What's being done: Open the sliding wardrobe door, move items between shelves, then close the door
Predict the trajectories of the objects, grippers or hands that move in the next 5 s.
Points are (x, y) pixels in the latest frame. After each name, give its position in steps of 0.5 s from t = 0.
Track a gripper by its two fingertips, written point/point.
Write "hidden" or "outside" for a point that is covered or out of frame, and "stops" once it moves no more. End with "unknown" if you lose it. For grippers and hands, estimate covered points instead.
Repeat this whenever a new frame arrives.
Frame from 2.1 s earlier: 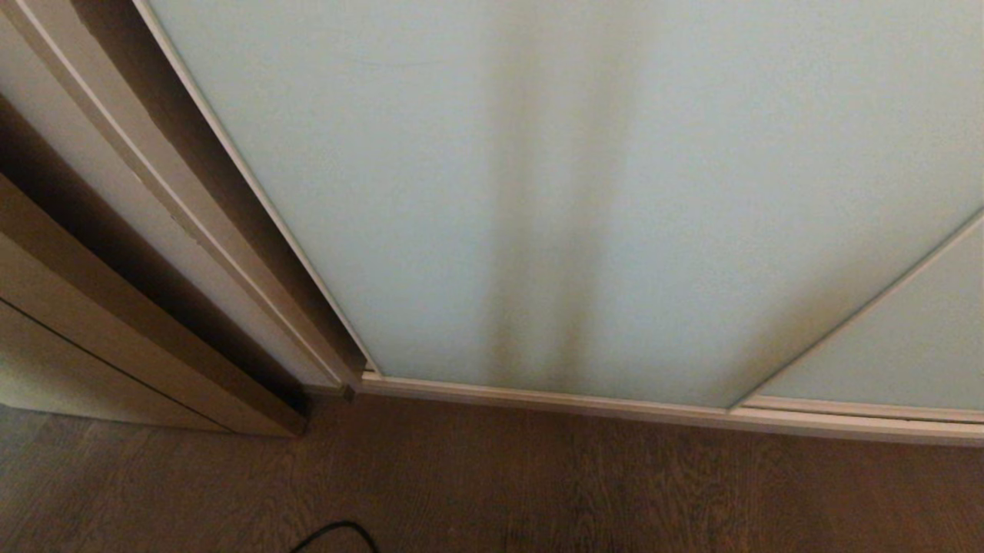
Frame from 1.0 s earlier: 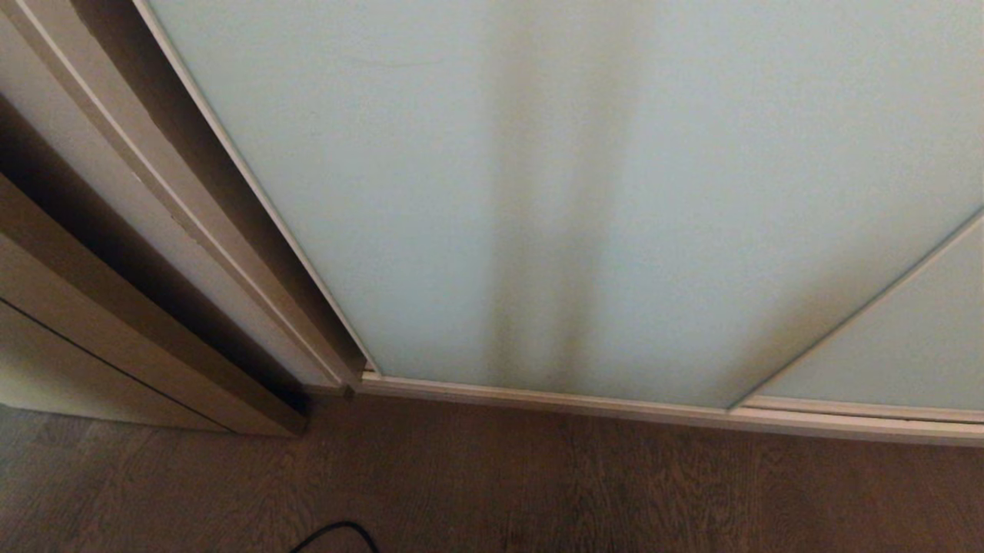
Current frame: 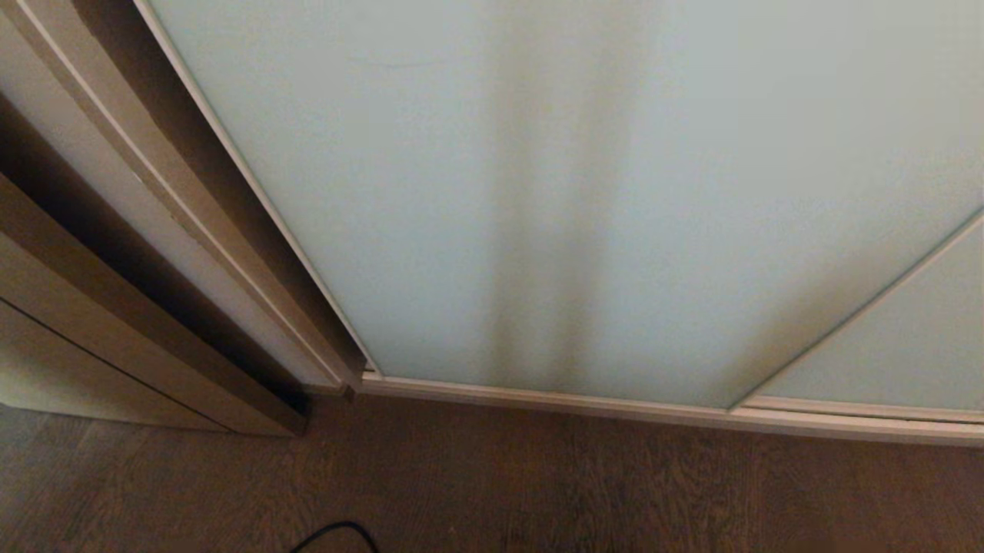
frosted sliding wardrobe door: (577, 181) (577, 181) (577, 181) (577, 181) (577, 181) (577, 181) (580, 181) (591, 182) (614, 185) (653, 191) (692, 197)

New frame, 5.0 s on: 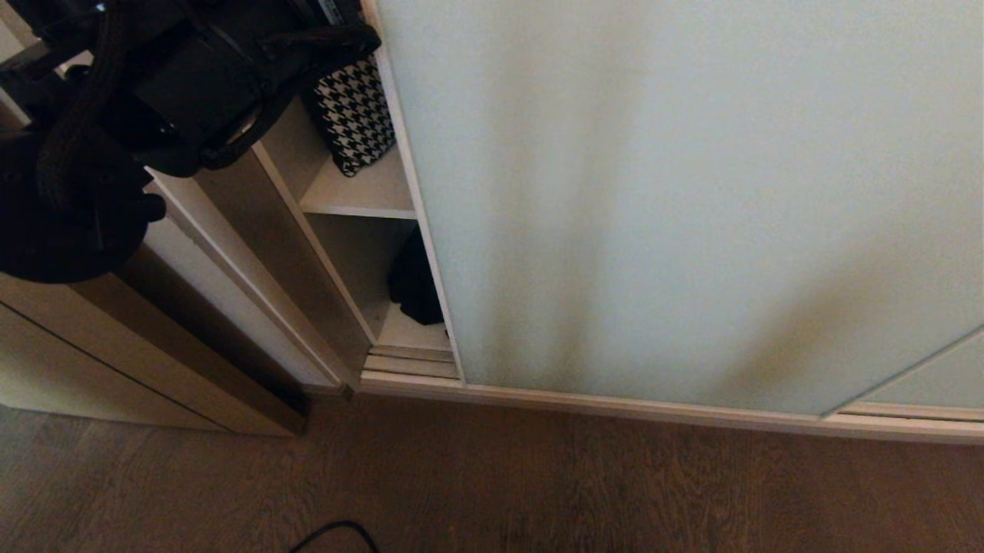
frosted sliding wardrobe door: (692, 197) (754, 205) (807, 220) (842, 246) (870, 275) (889, 311) (898, 335) (904, 346) stops
black fabric bag: (454, 273) (454, 273) (454, 273) (454, 273) (454, 273) (454, 273) (454, 273) (454, 273) (454, 273) (453, 267) (451, 250)
robot's left gripper: outside outside (21, 49)/(23, 49) outside outside outside outside stops

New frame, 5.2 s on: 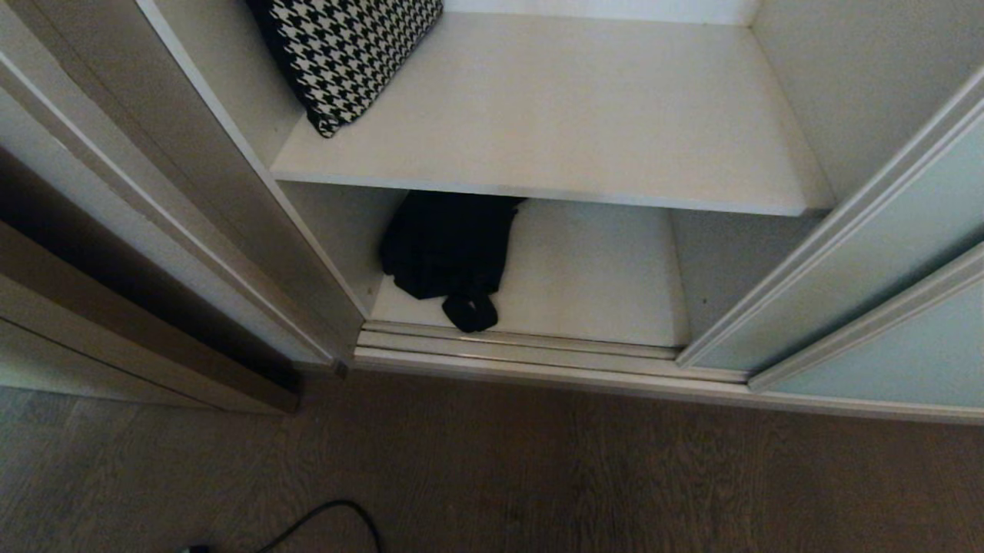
frosted sliding wardrobe door: (910, 349) (913, 339) (917, 331) (918, 321) (919, 311) (921, 317) (920, 344) stops
black fabric bag: (450, 243) (444, 211) (436, 176) (428, 136) (421, 99) (418, 104) (416, 128) stops
robot's left gripper: outside outside outside outside outside outside outside outside outside (188, 493)/(189, 492) (289, 463)/(290, 463)

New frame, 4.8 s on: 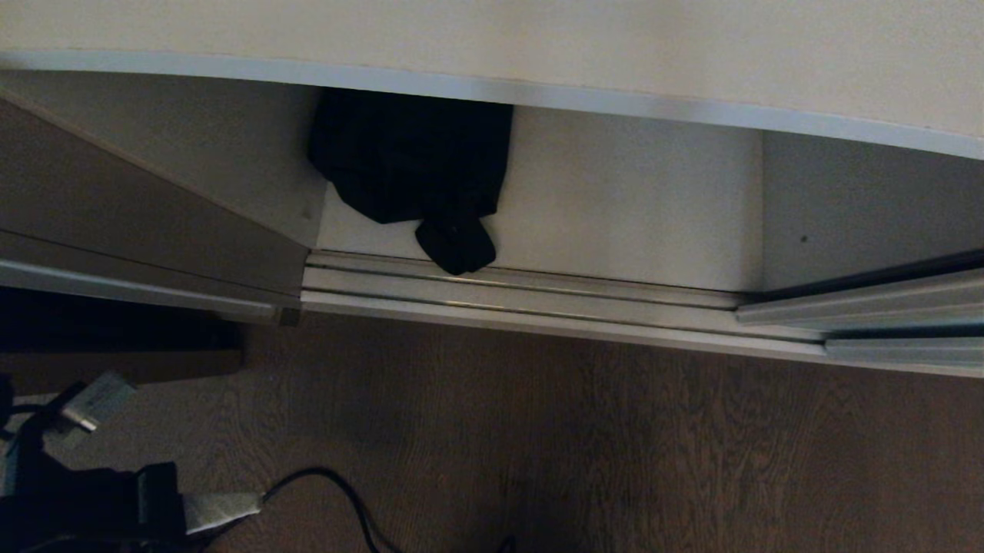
robot's left gripper: (254, 485)/(254, 485) (348, 414)/(349, 414) (407, 328)/(409, 325) (416, 276)/(437, 244) (416, 244)/(443, 203) (424, 221)/(452, 179) (426, 214)/(450, 184) (436, 192)/(437, 191) (437, 179)/(438, 178) (428, 169)/(429, 168) (425, 184)/(432, 175)

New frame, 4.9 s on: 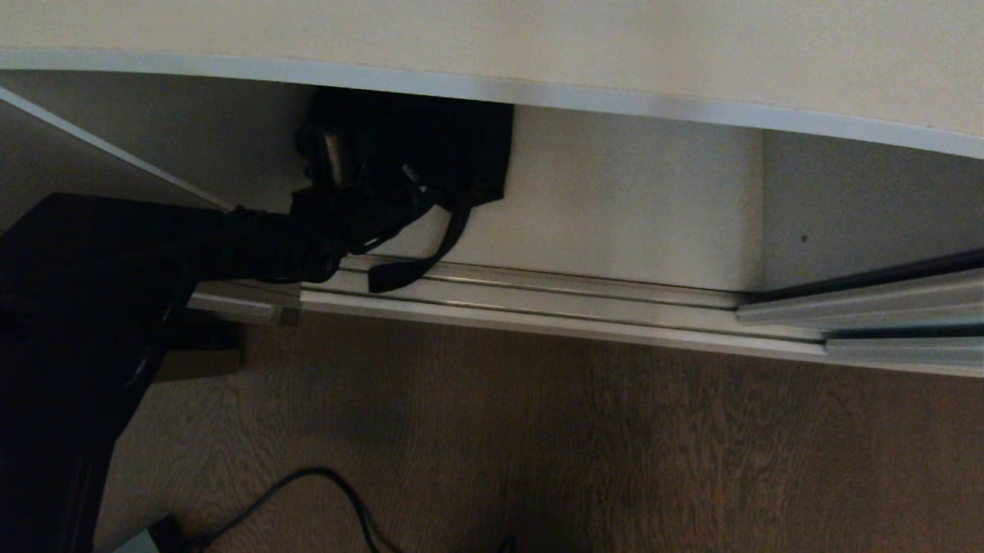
black fabric bag: (414, 129) (414, 129) (414, 129) (415, 129) (417, 129) (418, 130) (421, 135) (427, 143) (437, 162) (443, 174) (410, 211)
robot's left gripper: (427, 183)/(431, 178) (417, 191)/(438, 162) (416, 200)/(440, 159) (421, 179)/(444, 136) (429, 182)/(456, 147) (434, 171)/(446, 158) (442, 169)/(443, 168) (450, 173)/(451, 172) (463, 190)/(465, 189) (462, 192)/(464, 190) (432, 228)/(434, 227)

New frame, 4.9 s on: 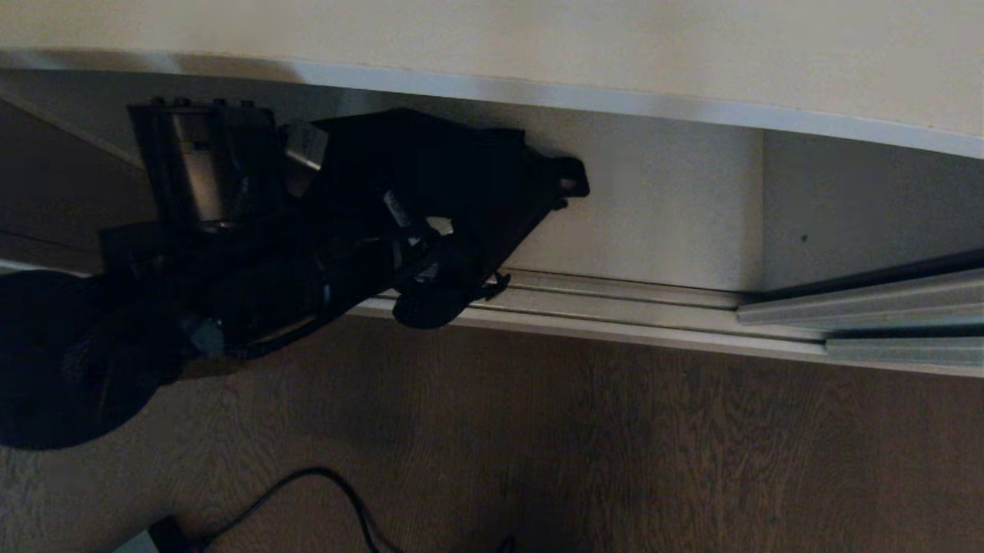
frosted sliding wardrobe door: (919, 352) (919, 352) (919, 352) (919, 352) (919, 352) (919, 352) (920, 346) (921, 307) (919, 286) stops
black fabric bag: (420, 203) (381, 233) (343, 263) (313, 281) (286, 289) (262, 289) (259, 277) (255, 256) (247, 304) (191, 258) (196, 281)
robot's left gripper: (440, 217)/(442, 216) (412, 239)/(414, 238) (338, 245)/(341, 244) (293, 247)/(296, 247) (257, 237)/(260, 237) (225, 240)/(228, 240) (201, 234)/(204, 234) (199, 231)/(201, 231) (180, 218)/(183, 218) (97, 204)/(100, 205) (57, 219)/(60, 219)

